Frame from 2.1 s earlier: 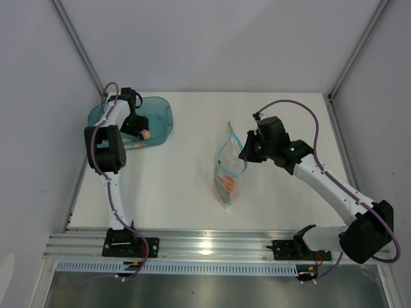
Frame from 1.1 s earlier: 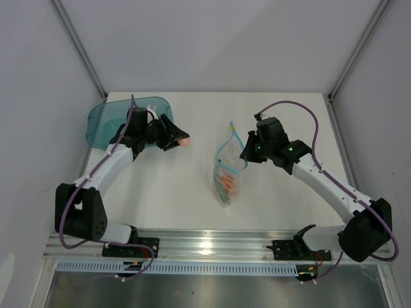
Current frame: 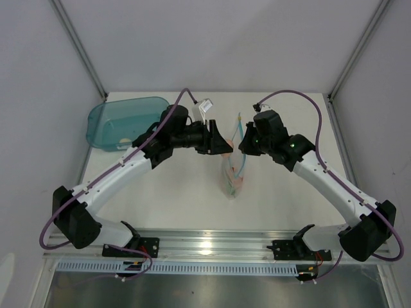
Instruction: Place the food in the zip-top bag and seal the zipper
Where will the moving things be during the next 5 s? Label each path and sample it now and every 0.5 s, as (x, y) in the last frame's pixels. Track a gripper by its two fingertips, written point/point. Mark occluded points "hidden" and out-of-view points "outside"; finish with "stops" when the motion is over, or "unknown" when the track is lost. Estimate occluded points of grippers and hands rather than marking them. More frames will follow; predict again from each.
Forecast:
brown egg: (226, 148) (232, 144) (233, 146) (232, 148) (231, 149) (226, 150) (237, 151) (234, 164) (237, 183) (238, 189) (240, 189)
robot's left gripper: (226, 149)/(233, 150) (231, 142)/(238, 144) (232, 147)/(240, 148) (229, 151)/(238, 153) (226, 148)/(236, 152) (222, 146)/(232, 150) (235, 154)/(243, 157) (232, 163)/(240, 165) (223, 157)/(240, 162) (190, 129)/(213, 131) (152, 125)/(172, 114)

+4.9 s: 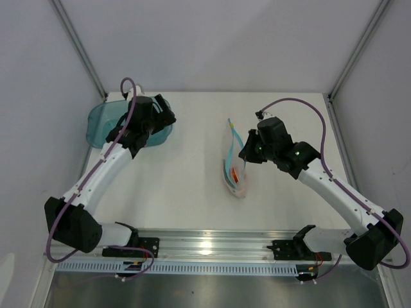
robot's left gripper: (153, 125)/(173, 114) (136, 123)/(149, 106) (126, 127)/(135, 109) (124, 138)/(130, 120) (128, 145)/(132, 128) (126, 147)/(128, 130) (126, 150)/(129, 134) (126, 151)/(128, 137) (125, 148)/(127, 140) (126, 147)/(127, 139) (125, 143)/(126, 134)

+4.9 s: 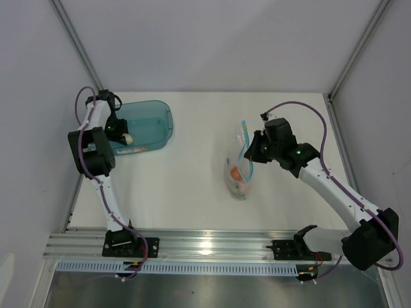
clear zip-top bag with blue zipper: (240, 164) (238, 164) (238, 163) (239, 158) (236, 150) (230, 150) (230, 150) (230, 151) (233, 152) (233, 156) (235, 164)
brown egg: (243, 188) (243, 188) (243, 188) (244, 183) (240, 177) (233, 176) (233, 177) (233, 178) (239, 178) (238, 184) (240, 191)
cream-colored garlic bulb: (127, 139) (127, 136) (146, 129) (179, 126) (210, 130) (224, 133) (227, 146) (229, 159) (229, 174) (227, 181) (229, 187)
round orange toy food: (238, 174) (238, 174) (238, 173) (239, 169) (238, 163) (231, 163) (230, 163) (230, 163) (234, 162) (235, 167) (236, 175)
robot's left gripper: (126, 144)/(127, 136) (126, 141)/(127, 132) (139, 129)/(142, 118) (188, 132)/(195, 123) (206, 130)/(213, 121) (226, 136)/(235, 129) (225, 153)/(236, 149) (222, 156)/(239, 151) (217, 157)/(239, 152) (207, 162)/(225, 167) (218, 151)/(232, 162)
robot's right gripper: (245, 155)/(245, 155) (244, 156)/(244, 156) (244, 156)/(244, 156) (244, 152)/(244, 152) (244, 139)/(244, 139) (237, 138)/(237, 138) (237, 139)/(237, 139) (237, 140)/(237, 140) (236, 143)/(236, 143) (239, 147)/(239, 147) (240, 157)/(240, 157)

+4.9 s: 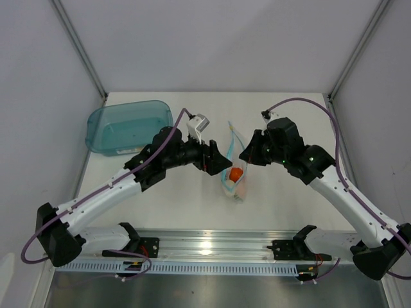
clear zip-top bag with blue zipper: (235, 164) (231, 166) (229, 167) (229, 167) (227, 167) (226, 167) (227, 168) (225, 170) (217, 176) (213, 193) (210, 200)
brown egg: (240, 191) (237, 194) (238, 194) (238, 194) (237, 194) (236, 194) (235, 194) (230, 197) (217, 203) (212, 222) (205, 229)
cream-colored garlic bulb: (229, 187) (228, 192) (227, 192) (227, 192) (225, 192) (224, 192) (224, 192) (219, 193) (205, 197) (198, 213) (192, 220)
round orange toy food: (236, 175) (234, 178) (233, 180) (233, 181) (232, 181) (231, 180) (231, 180) (229, 182) (220, 187) (219, 206) (214, 213)
robot's left gripper: (216, 152)/(231, 163) (231, 156)/(238, 167) (226, 160)/(234, 171) (226, 166)/(237, 177) (225, 167)/(239, 176) (219, 169)/(235, 177) (219, 172)/(230, 177) (223, 175)/(223, 175) (209, 177)/(209, 177) (203, 195)/(203, 195) (197, 205)/(197, 205)
robot's right gripper: (240, 156)/(240, 156) (233, 158)/(233, 158) (228, 156)/(229, 157) (223, 157)/(230, 159) (218, 159)/(224, 162) (215, 161)/(219, 164) (215, 160)/(219, 163) (230, 155)/(235, 157) (235, 159)/(244, 157) (232, 156)/(241, 146) (232, 165)/(231, 152)

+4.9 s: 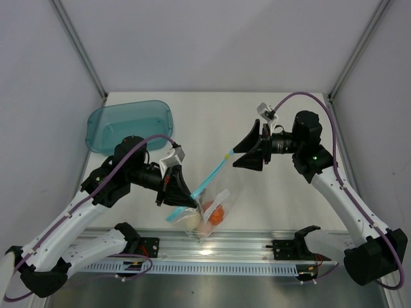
clear zip-top bag with blue zipper: (209, 200) (212, 199) (209, 193) (210, 193) (209, 195) (208, 194) (206, 193) (206, 202) (206, 205) (207, 200) (205, 200)
brown egg: (204, 229) (207, 228) (209, 215) (215, 205) (214, 211) (212, 208) (208, 207) (208, 219) (210, 223) (211, 216) (210, 213)
cream-colored garlic bulb: (191, 219) (195, 219) (198, 207) (203, 200) (203, 202) (202, 200) (200, 198) (201, 208) (202, 212) (204, 204) (203, 201)
round orange toy food: (214, 213) (218, 213) (221, 201) (225, 193) (226, 199) (224, 197) (222, 197) (224, 211) (225, 215) (226, 209) (225, 208)
robot's left gripper: (198, 205)/(198, 205) (198, 205)/(198, 205) (196, 181)/(199, 196) (204, 159)/(212, 180) (210, 157)/(221, 180) (212, 166)/(218, 180) (215, 181)/(215, 181) (215, 191)/(215, 191) (216, 193)/(216, 193) (218, 177)/(218, 189) (221, 176)/(221, 180)
robot's right gripper: (233, 164)/(232, 151) (222, 170)/(222, 169) (221, 167)/(221, 167) (219, 171)/(219, 171) (218, 174)/(218, 174) (217, 174)/(217, 174) (220, 178)/(222, 176) (222, 184)/(223, 179) (219, 180)/(219, 180) (219, 179)/(219, 179) (217, 182)/(217, 182)

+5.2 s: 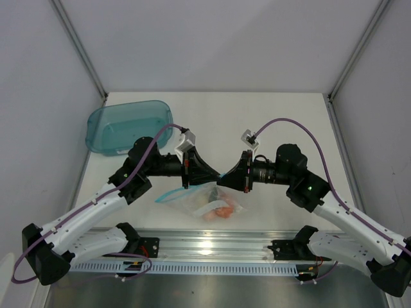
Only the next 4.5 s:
clear zip-top bag with blue zipper: (204, 201) (219, 203) (222, 204) (223, 207) (217, 208) (208, 207) (204, 205) (204, 205) (204, 204) (207, 199)
brown egg: (209, 214) (227, 219) (230, 221) (231, 223) (225, 222) (214, 219) (209, 218) stops
cream-colored garlic bulb: (202, 202) (217, 210) (220, 212) (221, 214) (215, 214) (204, 211) (199, 208) stops
round orange toy food: (223, 209) (241, 210) (244, 212) (244, 214) (236, 212) (225, 207) (221, 207) (222, 209) (222, 210) (220, 205)
robot's left gripper: (221, 177)/(221, 177) (219, 174)/(219, 174) (218, 178)/(218, 178) (219, 183)/(219, 183) (219, 184)/(219, 184) (215, 182)/(215, 182) (216, 183)/(216, 183) (216, 184)/(216, 184) (216, 185)/(216, 185) (216, 177)/(216, 177)
robot's right gripper: (217, 181)/(217, 181) (220, 177)/(220, 177) (219, 176)/(219, 176) (222, 181)/(222, 179) (222, 184)/(223, 177) (221, 182)/(223, 173) (220, 181)/(220, 176) (218, 182)/(218, 181) (215, 183)/(215, 183) (222, 166)/(222, 166)

